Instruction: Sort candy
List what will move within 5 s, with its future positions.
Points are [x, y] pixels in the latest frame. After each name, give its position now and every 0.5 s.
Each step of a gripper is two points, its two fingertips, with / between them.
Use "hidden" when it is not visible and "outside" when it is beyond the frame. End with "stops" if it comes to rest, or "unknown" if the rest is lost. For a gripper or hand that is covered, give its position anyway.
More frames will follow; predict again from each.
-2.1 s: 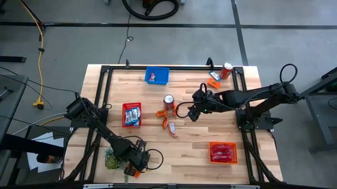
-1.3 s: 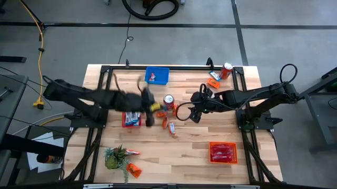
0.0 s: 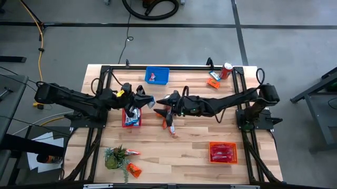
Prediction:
blue and silver wrapped candy: [151, 102] [149, 104] [143, 107] [137, 110] [133, 112] stops
robot's left gripper: [153, 98]/[153, 98] [152, 101]/[152, 101] [136, 99]/[136, 99] [133, 101]/[133, 101] [132, 109]/[132, 109] [131, 109]/[133, 109] [133, 99]/[136, 98] [136, 89]/[137, 91] stops
robot's right gripper: [154, 110]/[157, 102] [156, 106]/[159, 99] [169, 104]/[172, 97] [170, 103]/[173, 95] [172, 102]/[175, 95] [172, 103]/[176, 95] [170, 103]/[173, 96] [171, 122]/[176, 118] [170, 129]/[176, 126] [169, 131]/[175, 127] [170, 134]/[176, 130]

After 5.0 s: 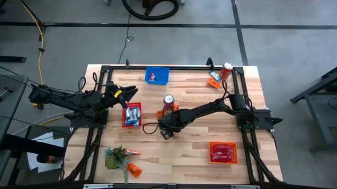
white and orange wrapped candy: hidden hidden hidden [191, 109] [167, 103] [164, 102] [161, 101] [158, 100] [154, 94] [152, 78] [159, 72]
robot's left gripper: [136, 87]/[138, 89] [136, 87]/[138, 89] [136, 86]/[138, 89] [136, 87]/[138, 90] [154, 94]/[155, 100] [155, 99]/[156, 106] [158, 100]/[158, 106] [161, 98]/[161, 104] [159, 99]/[159, 99] [152, 75]/[152, 75] [159, 71]/[159, 71]
robot's right gripper: [170, 134]/[176, 130] [180, 131]/[180, 131] [204, 120]/[204, 120] [190, 114]/[190, 114] [165, 105]/[165, 105] [161, 105]/[161, 105] [161, 102]/[161, 102] [161, 102]/[161, 102] [164, 100]/[165, 97] [187, 96]/[193, 88] [187, 95]/[194, 88]

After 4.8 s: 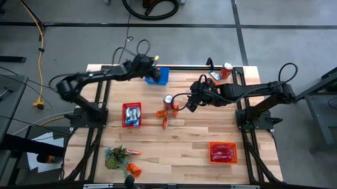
white and orange wrapped candy: [158, 70] [161, 74] [164, 77] stops
robot's left gripper: [158, 70]/[158, 70] [158, 72]/[159, 72] [156, 68]/[160, 70] [157, 81]/[159, 84] [151, 92]/[152, 94] stops
robot's right gripper: [188, 96]/[194, 88] [188, 92]/[195, 86] [188, 92]/[195, 86] [189, 99]/[196, 93] [181, 116]/[188, 115] [173, 116]/[180, 113] [175, 113]/[179, 111] [177, 113]/[179, 113] [175, 115]/[181, 111] [172, 115]/[179, 111] [177, 116]/[183, 111]

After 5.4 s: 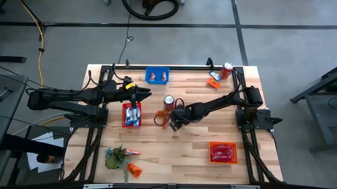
robot's left gripper: [150, 91]/[151, 94] [150, 91]/[151, 94] [150, 91]/[151, 94] [150, 91]/[151, 94] [150, 91]/[151, 94] [150, 91]/[151, 94] [150, 91]/[151, 94] [151, 94]/[151, 97] [151, 94]/[151, 97] [151, 94]/[152, 99] [159, 96]/[159, 103]
robot's right gripper: [176, 123]/[182, 119] [170, 117]/[175, 114] [171, 115]/[176, 112] [175, 116]/[180, 112] [172, 120]/[176, 115] [173, 114]/[178, 109] [173, 112]/[177, 106] [176, 110]/[177, 107] [186, 105]/[186, 105] [184, 96]/[184, 96] [167, 98]/[167, 98]

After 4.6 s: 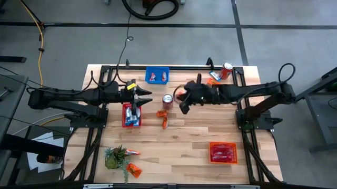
orange wrapped candy: [180, 96] [173, 97] [167, 99] [166, 99] [163, 97] [157, 78] [157, 70] [160, 73] stops
robot's left gripper: [152, 94]/[152, 100] [161, 95]/[161, 103] [166, 95]/[167, 102] [167, 98]/[167, 105] [166, 96]/[167, 100] [152, 72]/[152, 72] [157, 74]/[158, 74] [158, 70]/[161, 71] [160, 72]/[165, 73] [160, 89]/[161, 95] [145, 85]/[146, 90]
robot's right gripper: [178, 97]/[178, 97] [166, 99]/[166, 99] [165, 99]/[165, 99] [165, 98]/[165, 98] [165, 96]/[166, 94] [179, 86]/[183, 81] [182, 89]/[187, 85] [182, 95]/[187, 89] [183, 100]/[187, 94] [187, 104]/[192, 98] [172, 120]/[178, 116]

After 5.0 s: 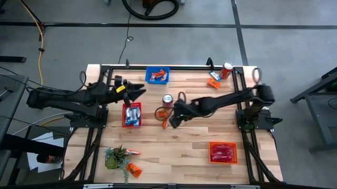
orange wrapped candy: [165, 122] hidden hidden hidden [165, 107] [171, 102] [172, 99] [167, 100] [165, 100] [164, 100] [164, 98]
robot's left gripper: [145, 85]/[146, 90] [143, 82]/[144, 87] [143, 84]/[144, 89] [144, 86]/[146, 92] [154, 95]/[154, 102] [154, 96]/[155, 104] [157, 93]/[159, 102] [165, 98]/[165, 105] [165, 101]/[163, 107] [166, 99]/[165, 105] [167, 100]/[166, 103]
robot's right gripper: [172, 120]/[178, 116] [164, 120]/[170, 116] [169, 120]/[171, 119] [186, 105]/[186, 105] [165, 104]/[165, 104] [167, 95]/[167, 95] [174, 94]/[174, 94] [164, 95]/[164, 95] stops

